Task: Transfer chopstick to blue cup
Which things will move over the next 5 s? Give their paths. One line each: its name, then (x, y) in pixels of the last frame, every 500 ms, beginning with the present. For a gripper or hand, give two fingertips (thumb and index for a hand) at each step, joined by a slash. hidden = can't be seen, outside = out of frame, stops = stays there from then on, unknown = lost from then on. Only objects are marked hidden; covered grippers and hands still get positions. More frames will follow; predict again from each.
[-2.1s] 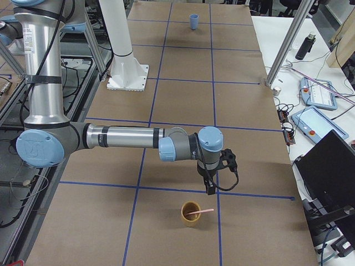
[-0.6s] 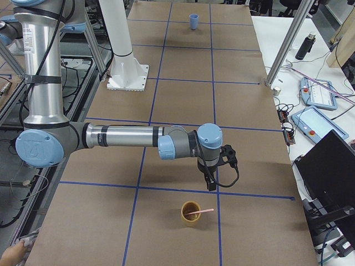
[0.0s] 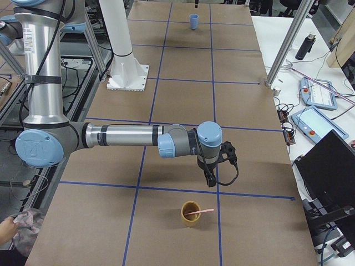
blue cup: (194, 22) (194, 22) (194, 22) (194, 22) (194, 22) (198, 25) (203, 30) (204, 46) (206, 63) (207, 76) (207, 76)
left gripper: (196, 8)/(196, 7) (195, 13)/(195, 11) (195, 14)/(195, 12) (195, 15)/(195, 13) (195, 16)/(195, 15) (199, 20)/(199, 18) (203, 23)/(203, 22) (204, 40)/(204, 38) (205, 57)/(205, 55) (206, 69)/(206, 67) (206, 65)/(206, 63)
human hand: (12, 218)/(19, 224) (34, 190)/(39, 196) (29, 179)/(34, 184) (21, 170)/(25, 175) (12, 162)/(17, 166) outside outside outside outside outside outside

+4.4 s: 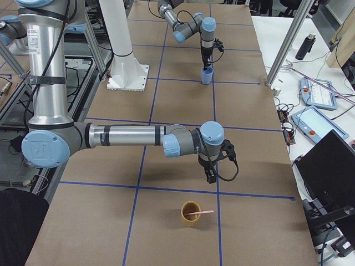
pink chopstick: (199, 213) (199, 213) (199, 213) (199, 213) (199, 213) (199, 213) (199, 212) (199, 211) (199, 210) (199, 207) (203, 199)
right gripper: (212, 183)/(211, 180) (212, 184)/(211, 181) (212, 185)/(211, 182) (212, 186)/(211, 183) (213, 201)/(212, 197) (214, 218)/(213, 213) (215, 227)/(214, 222) (215, 222)/(214, 219) (214, 218)/(214, 215) (214, 214)/(214, 211) (217, 203)/(217, 200)
left gripper: (206, 70)/(206, 68) (206, 66)/(206, 64) (206, 62)/(206, 59) (206, 58)/(206, 55) (208, 52)/(208, 50) (209, 46)/(209, 44) (210, 42)/(210, 40) (210, 42)/(210, 40) (210, 42)/(210, 40) (210, 43)/(210, 40) (208, 40)/(208, 38)

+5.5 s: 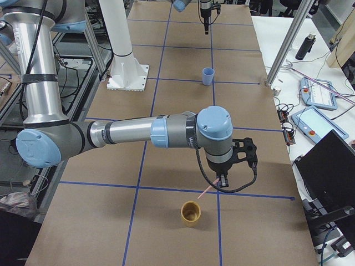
pink chopstick: (209, 188) (214, 152) (219, 115) (224, 79) (219, 68) (213, 61) (212, 63) (211, 66) hidden hidden (214, 72)
right gripper: (224, 187)/(223, 184) (228, 148)/(227, 146) (232, 110)/(231, 108) (236, 71)/(235, 69) (230, 60)/(229, 59) (223, 53)/(221, 52) (221, 56)/(218, 54) (220, 59)/(217, 57) (224, 86)/(222, 84) (228, 115)/(227, 113) (221, 162)/(220, 159)
left gripper: (206, 34)/(206, 33) (206, 28)/(206, 27) (206, 22)/(206, 21) (206, 16)/(206, 15) outside outside outside outside outside (207, 15)/(207, 13) (207, 12)/(207, 11)

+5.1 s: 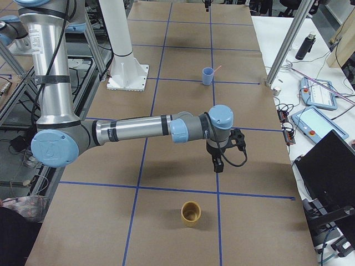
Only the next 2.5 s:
right gripper: (219, 172)/(219, 169) (217, 178)/(216, 175) (215, 183)/(214, 180) stops

